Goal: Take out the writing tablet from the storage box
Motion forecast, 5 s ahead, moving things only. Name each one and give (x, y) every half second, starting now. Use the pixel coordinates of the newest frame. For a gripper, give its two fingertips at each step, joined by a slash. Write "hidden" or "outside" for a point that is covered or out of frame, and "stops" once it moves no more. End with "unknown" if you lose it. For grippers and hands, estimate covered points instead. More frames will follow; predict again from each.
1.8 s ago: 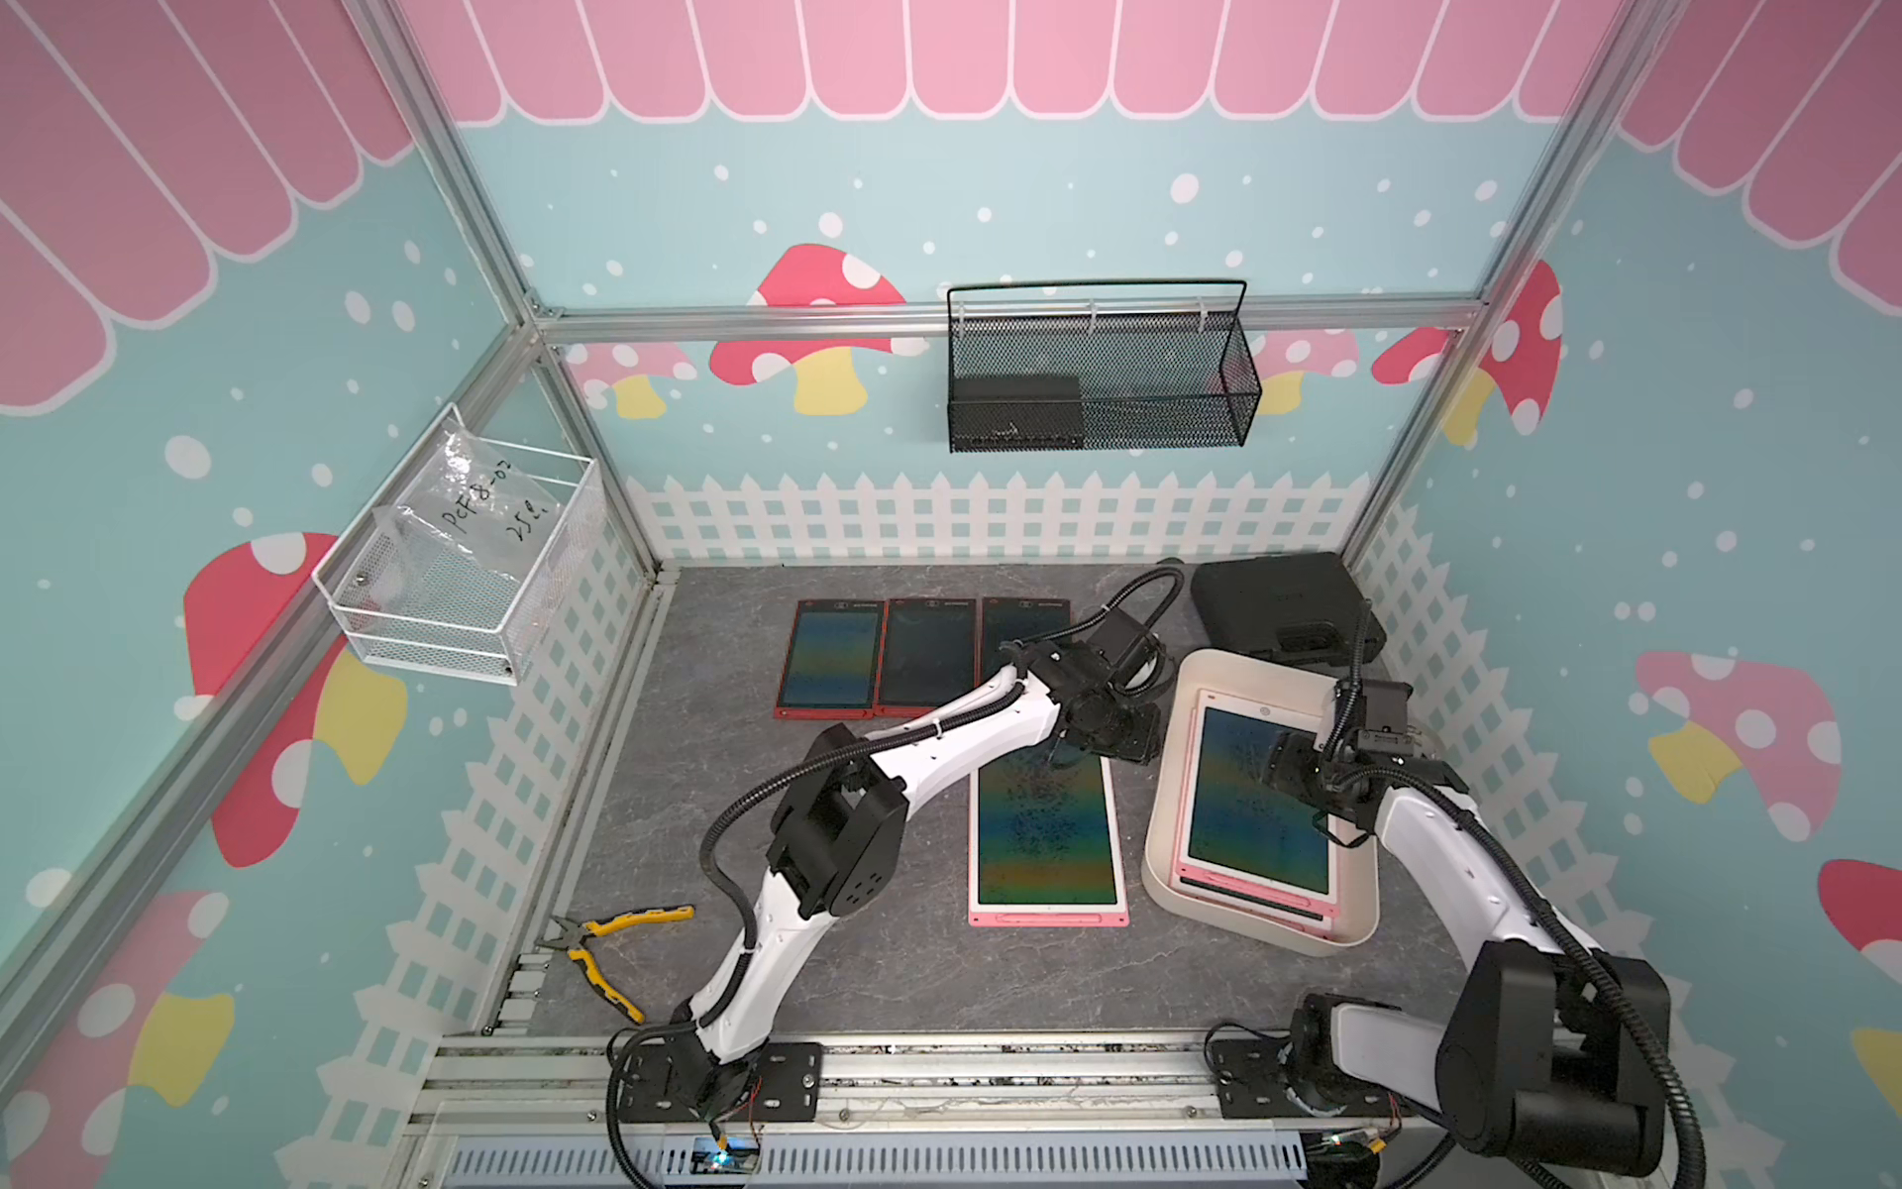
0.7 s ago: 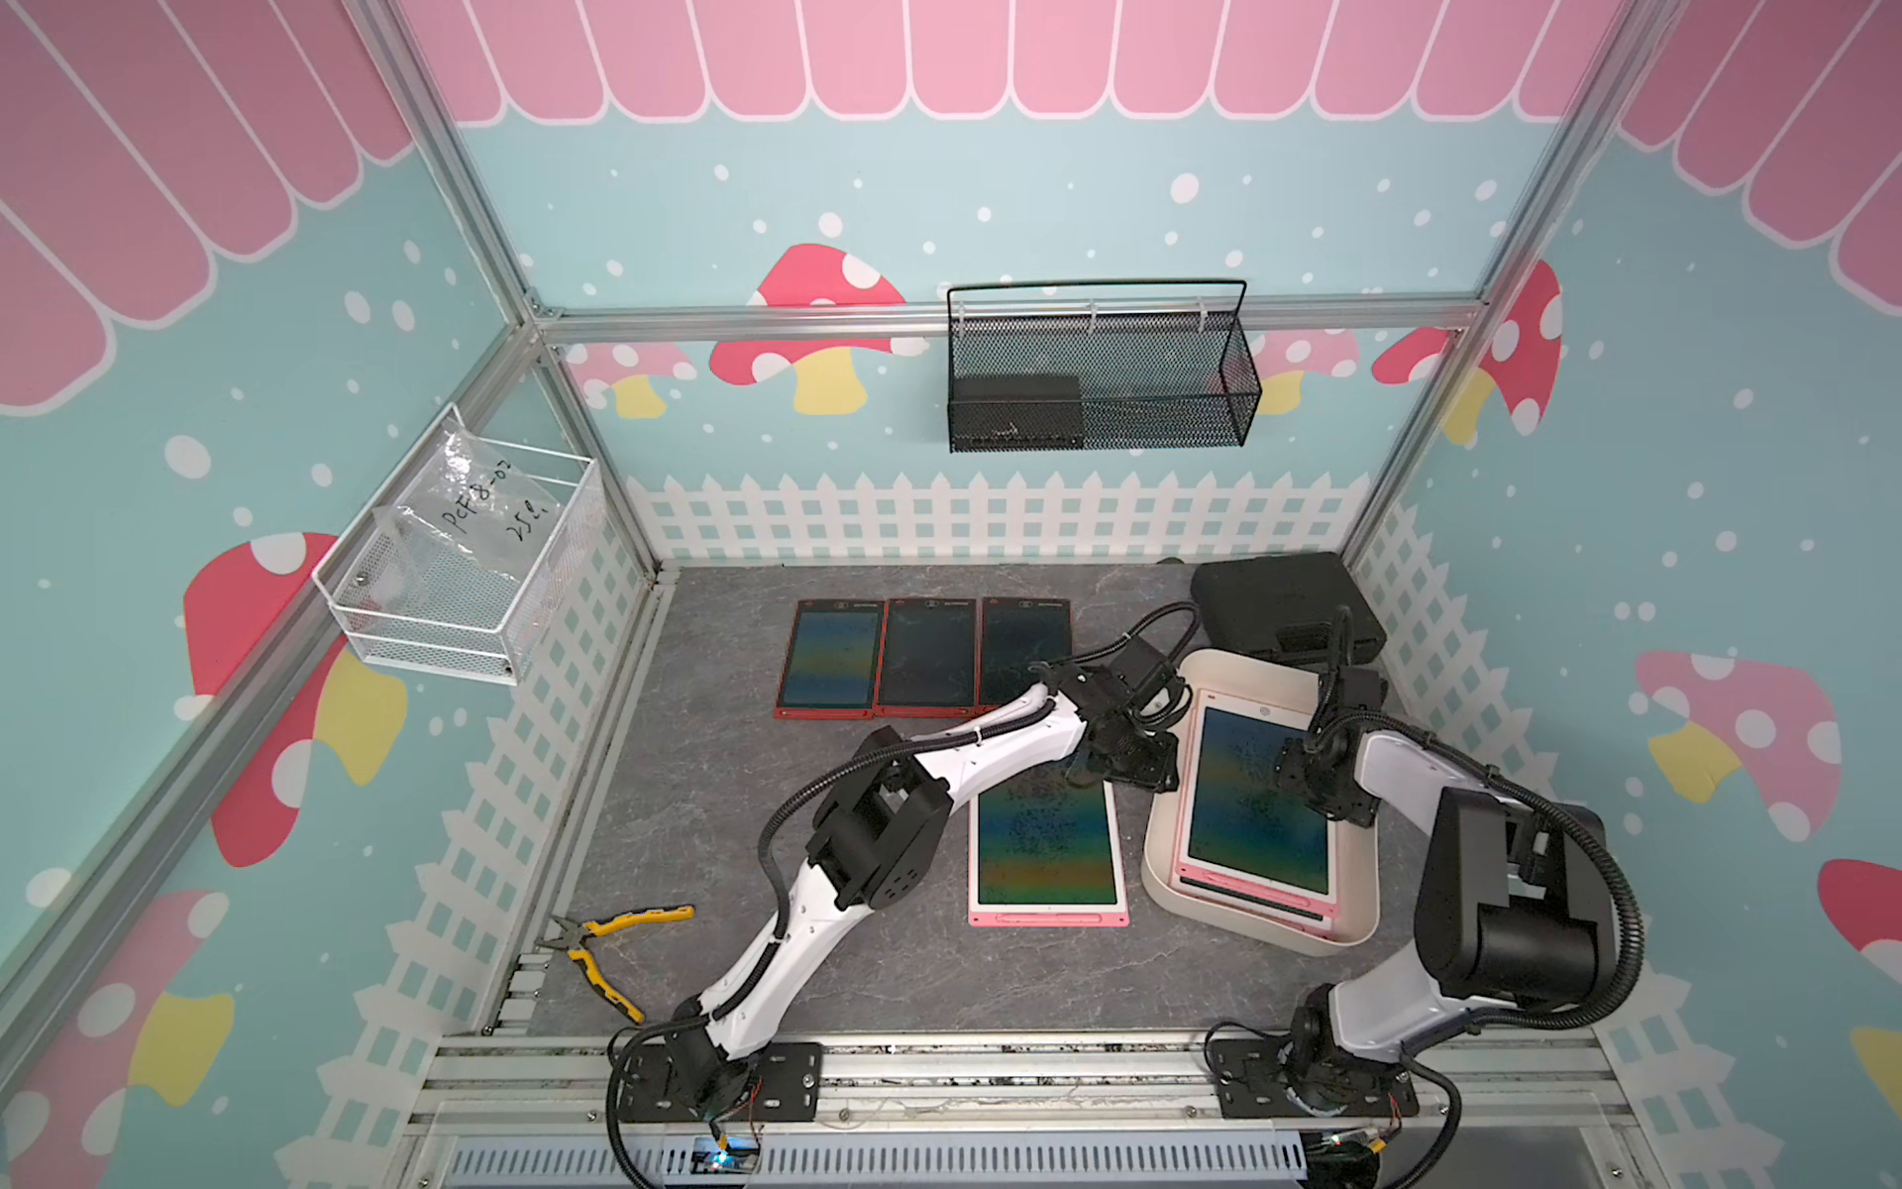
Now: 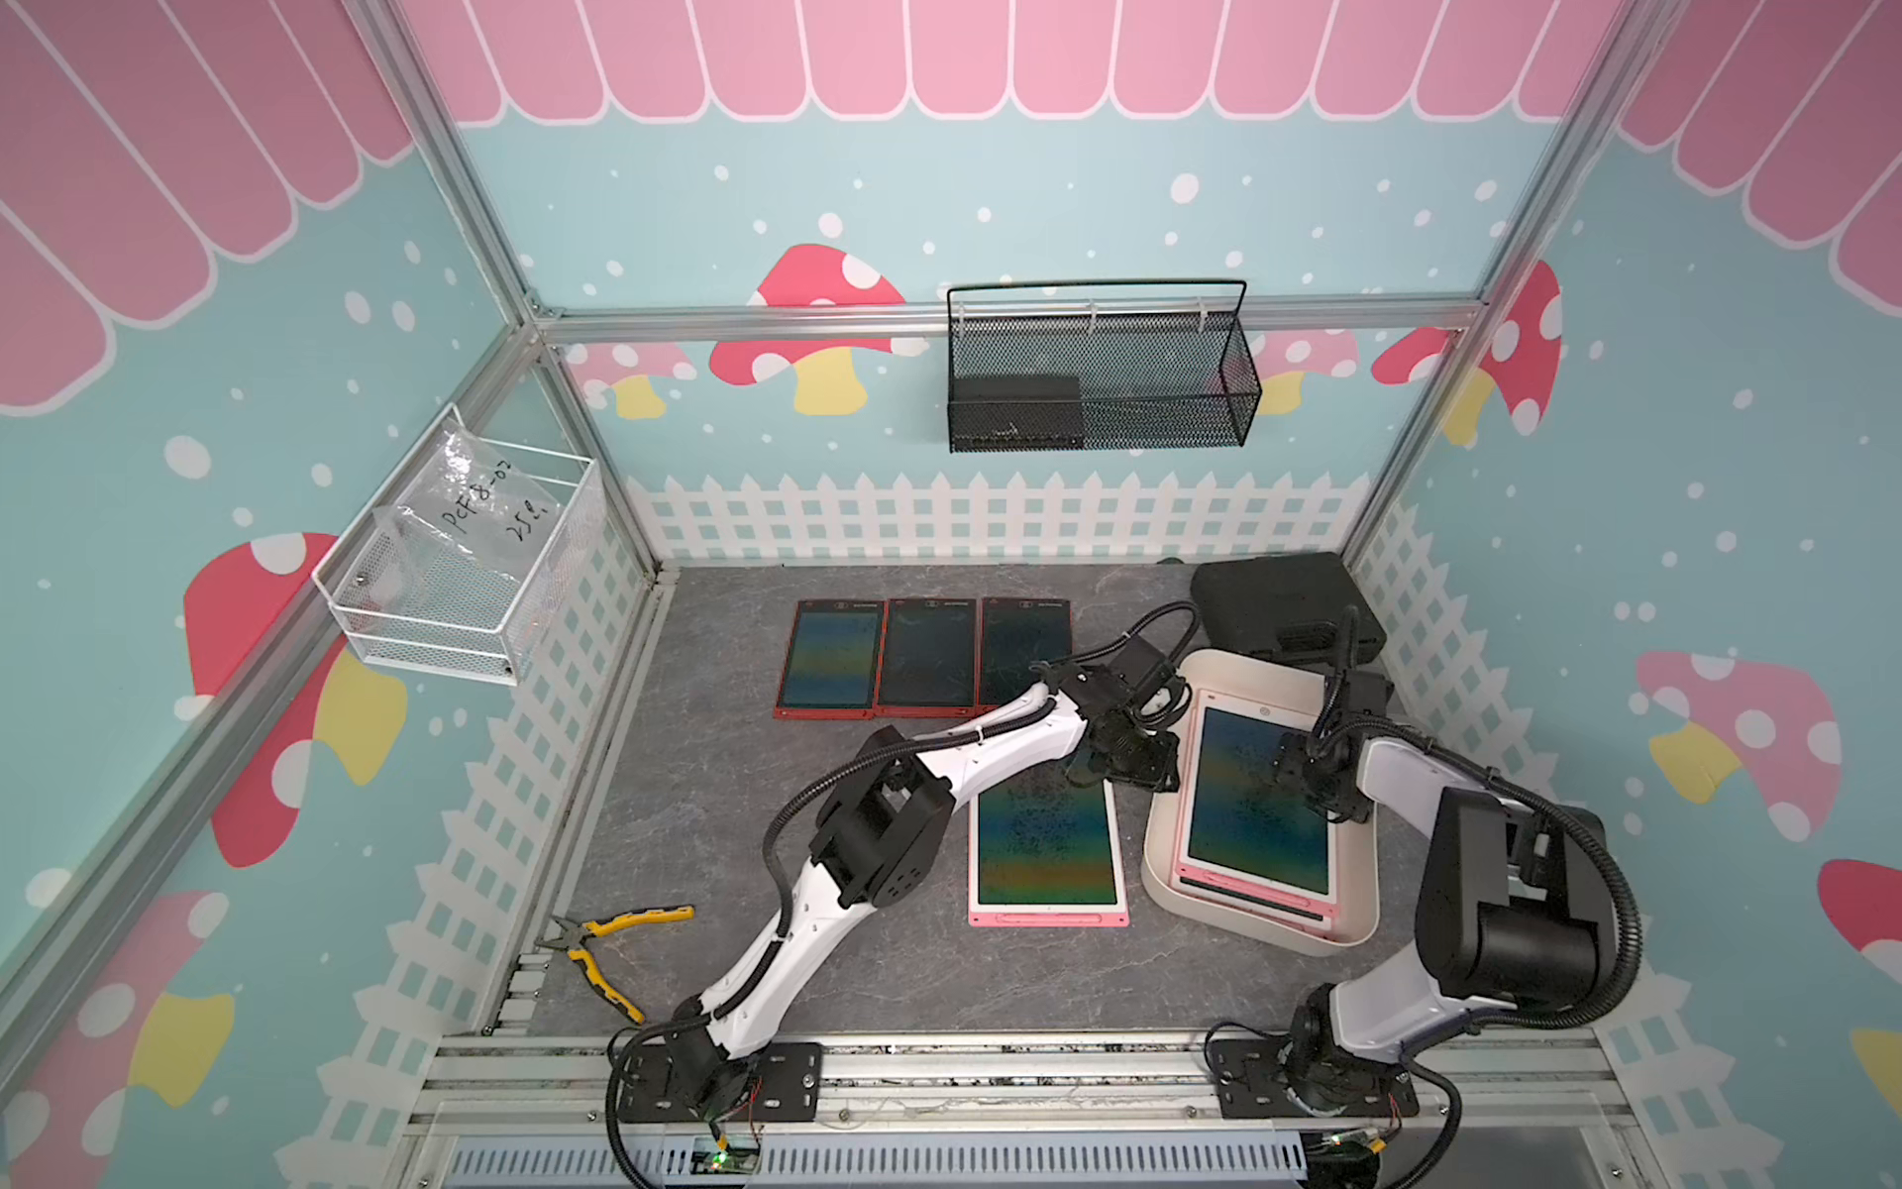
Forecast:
robot's right gripper: (1282, 773)/(1339, 798) (1282, 771)/(1335, 801) (1264, 770)/(1308, 798) (1262, 782)/(1300, 808) (1266, 772)/(1301, 795) (1270, 778)/(1304, 799) (1272, 773)/(1309, 794) (1273, 777)/(1317, 802) (1274, 784)/(1322, 812) (1268, 810)/(1313, 841) (1269, 809)/(1312, 841)

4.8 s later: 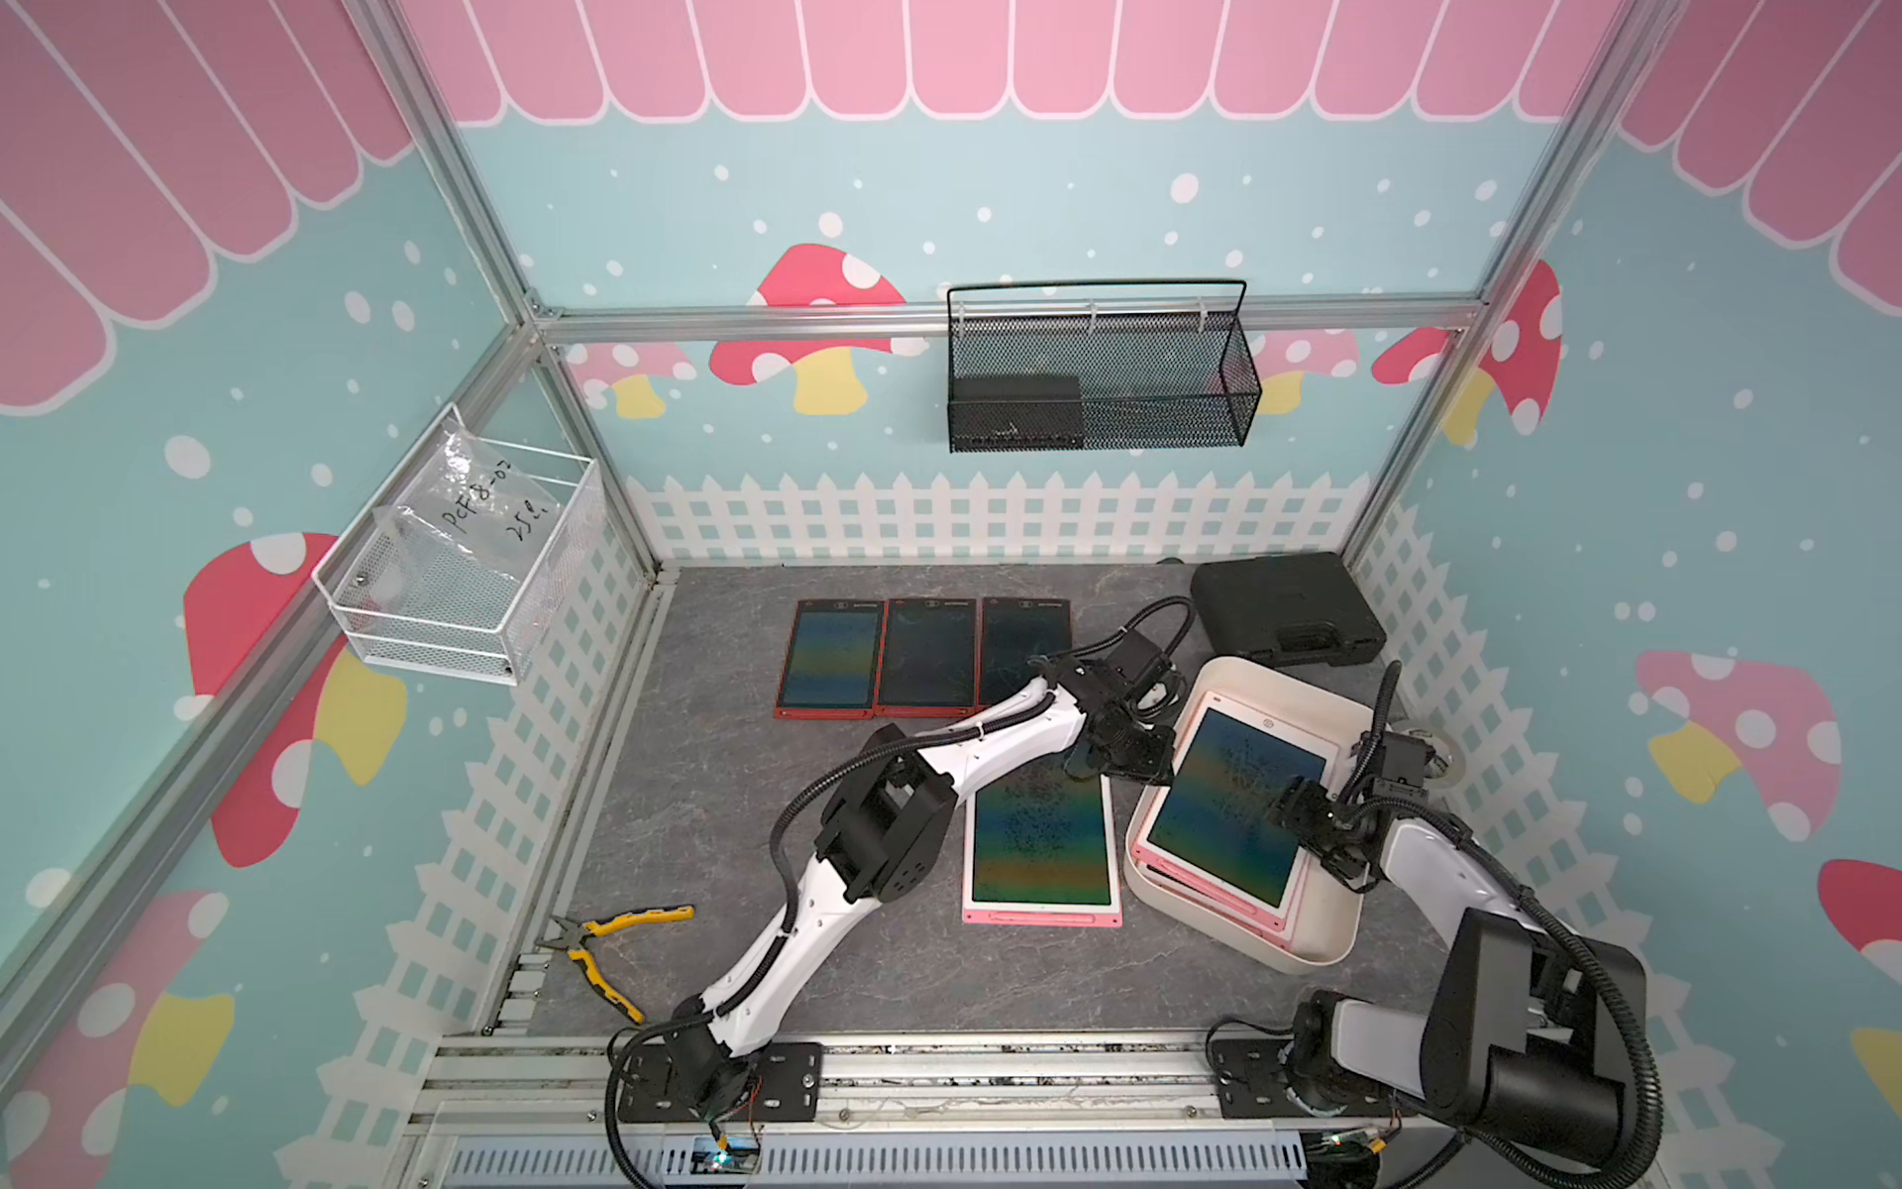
robot's right gripper: (1268, 808)/(1312, 840) (1270, 805)/(1314, 836) (1272, 798)/(1316, 830) (1269, 791)/(1314, 820) (1243, 795)/(1283, 818) (1236, 808)/(1271, 831) (1223, 780)/(1250, 800) (1261, 795)/(1300, 821) (1285, 787)/(1327, 814) (1292, 778)/(1337, 803) (1278, 786)/(1322, 809)

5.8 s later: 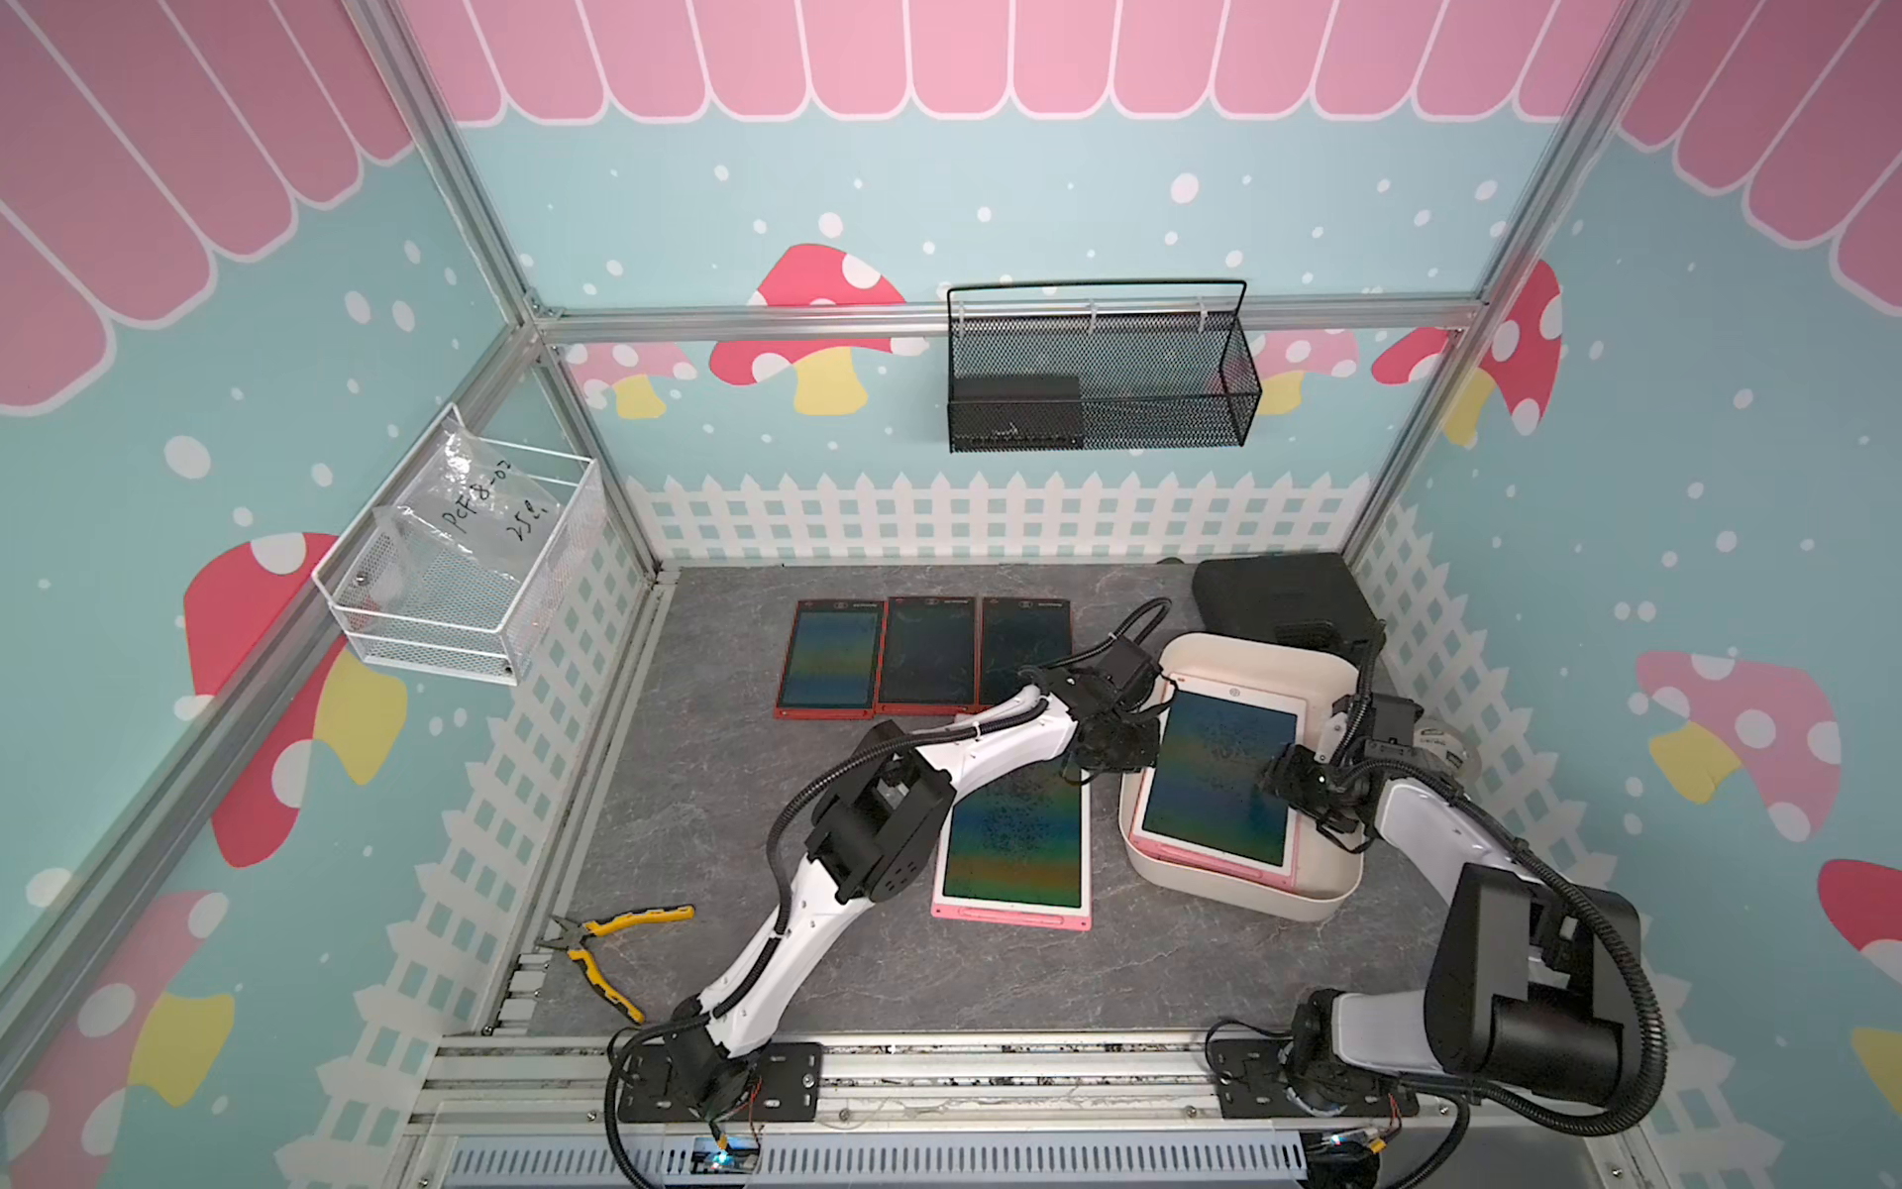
robot's right gripper: (1259, 774)/(1298, 795) (1265, 751)/(1299, 769) (1272, 751)/(1297, 764) (1284, 755)/(1295, 761) (1288, 749)/(1293, 752) (1263, 757)/(1264, 757) (1276, 777)/(1296, 787) (1281, 784)/(1316, 802) (1296, 776)/(1333, 795) (1289, 779)/(1325, 798) (1281, 778)/(1313, 795)

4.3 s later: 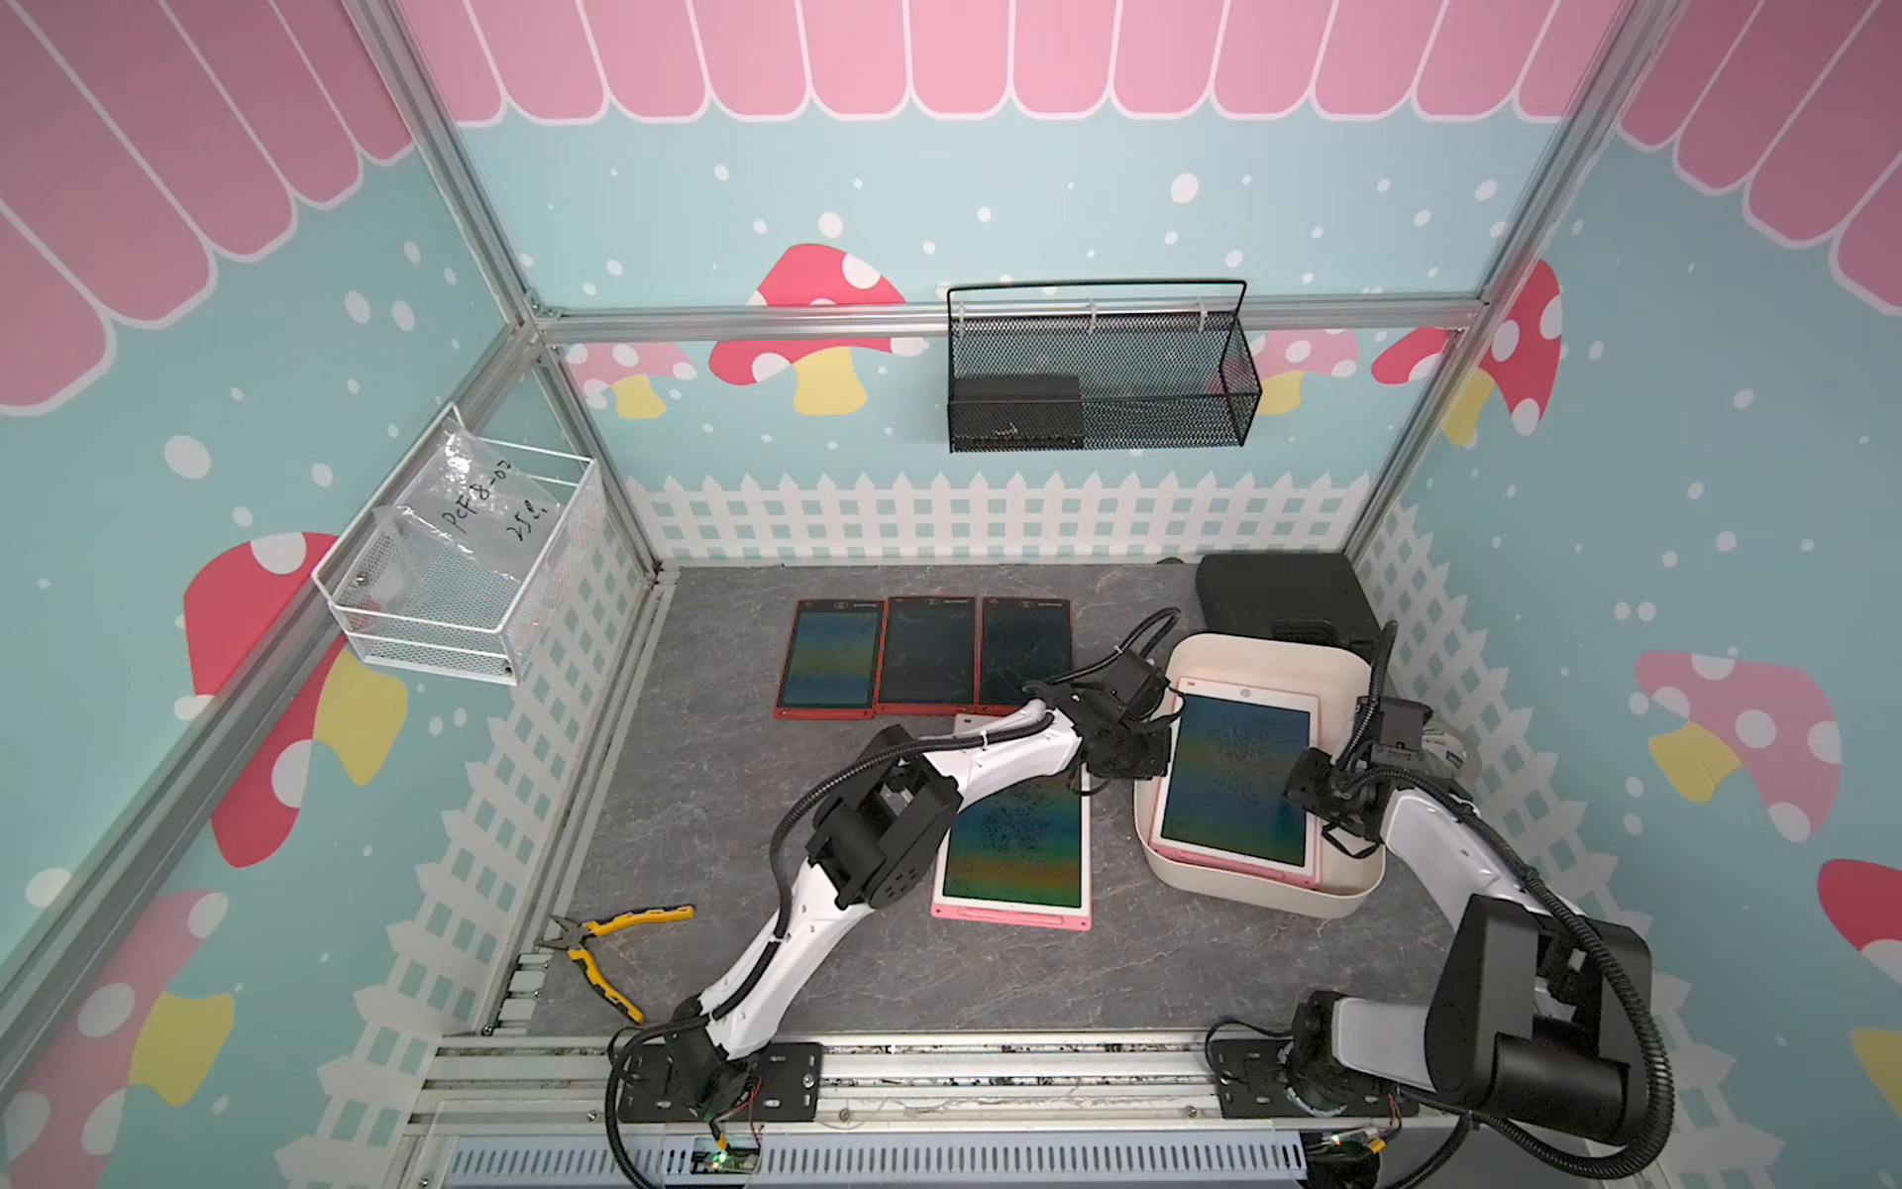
pink writing tablet: (1239, 779) (1235, 777) (1226, 769) (1218, 759) (1214, 750) stops
white storage box: (1260, 776) (1258, 774) (1250, 767) (1242, 760) stops
pink writing tablet: (1242, 788) (1238, 786) (1229, 779) (1223, 770) stops
robot's right gripper: (1292, 780)/(1328, 799) (1286, 783)/(1319, 800) (1274, 777)/(1304, 793) (1268, 755)/(1292, 768) (1279, 746)/(1291, 752) (1281, 735)/(1286, 738) (1280, 732)/(1283, 733) (1285, 740)/(1287, 741) (1281, 737)/(1283, 738) stops

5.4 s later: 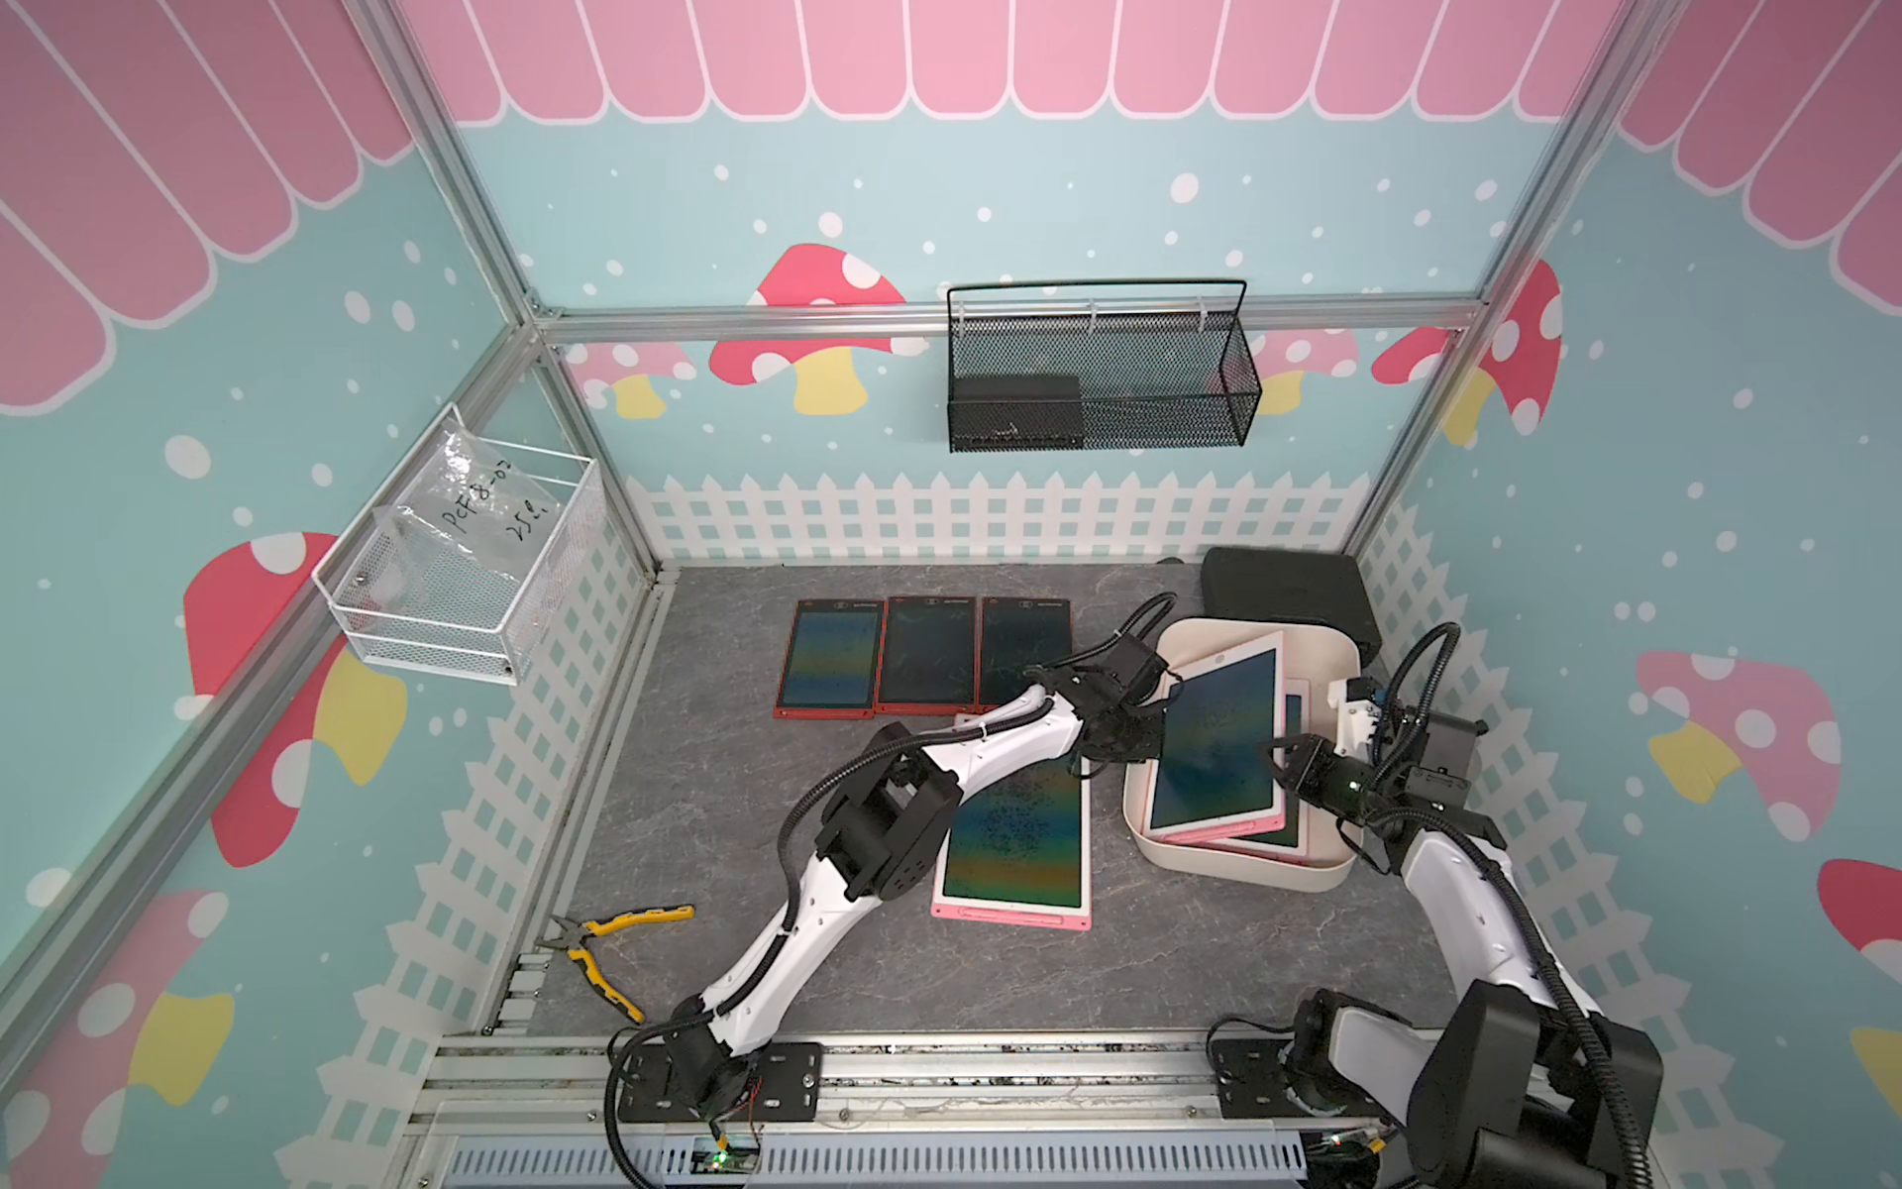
pink writing tablet: (1216, 743) (1222, 744) (1230, 746) (1253, 728) (1278, 684) (1238, 655) (1106, 657) (990, 716) (909, 760) (846, 790) (815, 804)
robot's left gripper: (1149, 751)/(1149, 751) (1150, 751)/(1150, 751) (1159, 758)/(1165, 759) (1165, 748)/(1185, 748) (1148, 703)/(1168, 704) (1016, 688)/(1036, 686) (909, 701)/(930, 695) (848, 721)/(866, 712) (819, 733)/(835, 722) (784, 737)/(799, 723) (786, 740)/(802, 726)
robot's right gripper: (1257, 746)/(1264, 750) (1262, 751)/(1268, 754) (1265, 757)/(1266, 758) (1288, 743)/(1289, 744) (1307, 703)/(1309, 704) (1294, 673)/(1295, 674) (1140, 671)/(1141, 671) (1022, 725)/(1023, 725) (929, 781)/(930, 781) (868, 802)/(869, 803) (840, 812)/(841, 813)

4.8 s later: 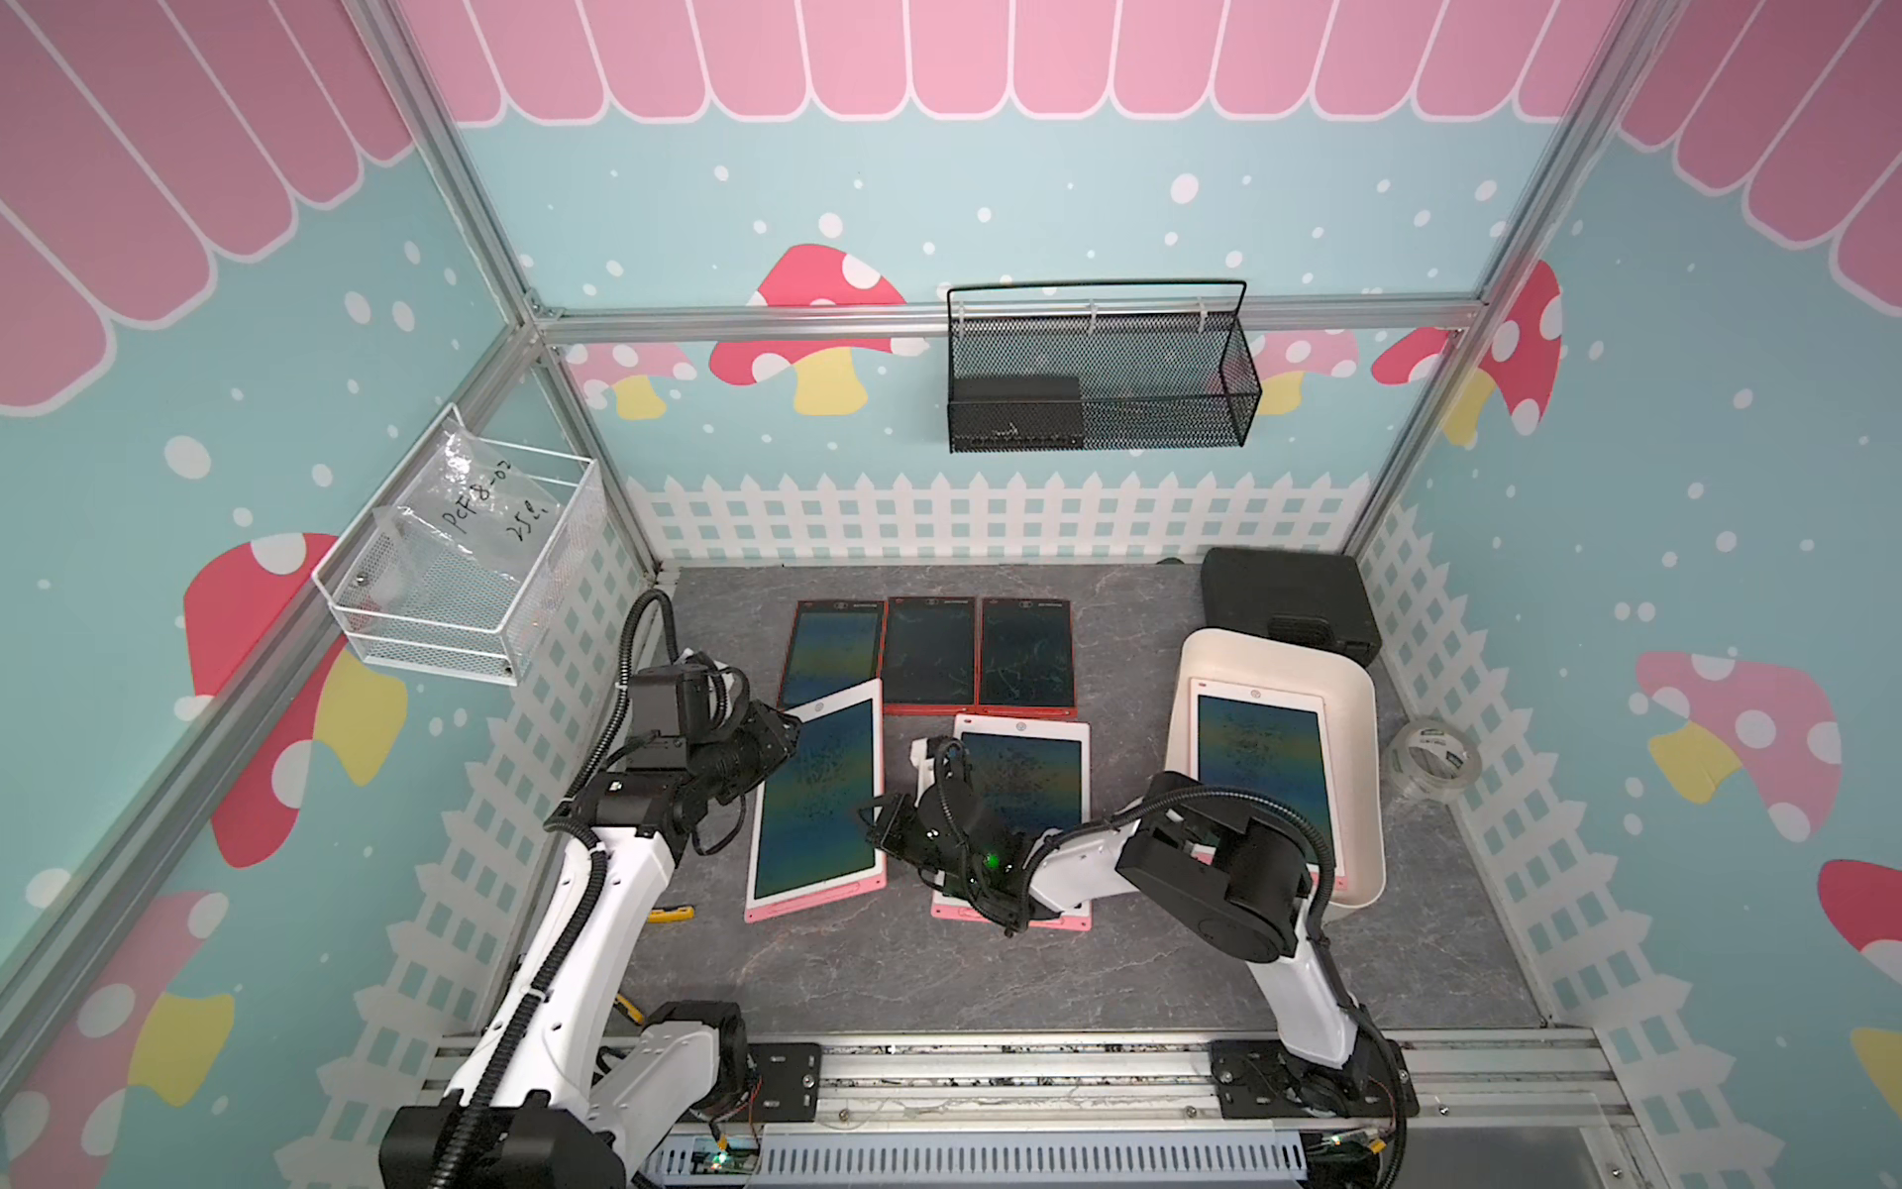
robot's left gripper: (784, 738)/(800, 724) (789, 740)/(804, 726) (789, 741)/(805, 728) (790, 741)/(805, 728) (793, 741)/(808, 728) (794, 741)/(809, 728) (839, 751)/(858, 740) (1011, 716)/(1032, 713) (1121, 722)/(1146, 723) (1143, 733)/(1167, 733) (1145, 745)/(1168, 746)
robot's right gripper: (852, 806)/(852, 807) (851, 820)/(854, 822) (854, 830)/(861, 835) (854, 838)/(869, 849) (837, 831)/(865, 843) (862, 836)/(895, 846) (911, 767)/(951, 768) (1193, 702)/(1242, 720) (1273, 747)/(1325, 771) (1287, 725)/(1344, 748) (1296, 745)/(1353, 769)

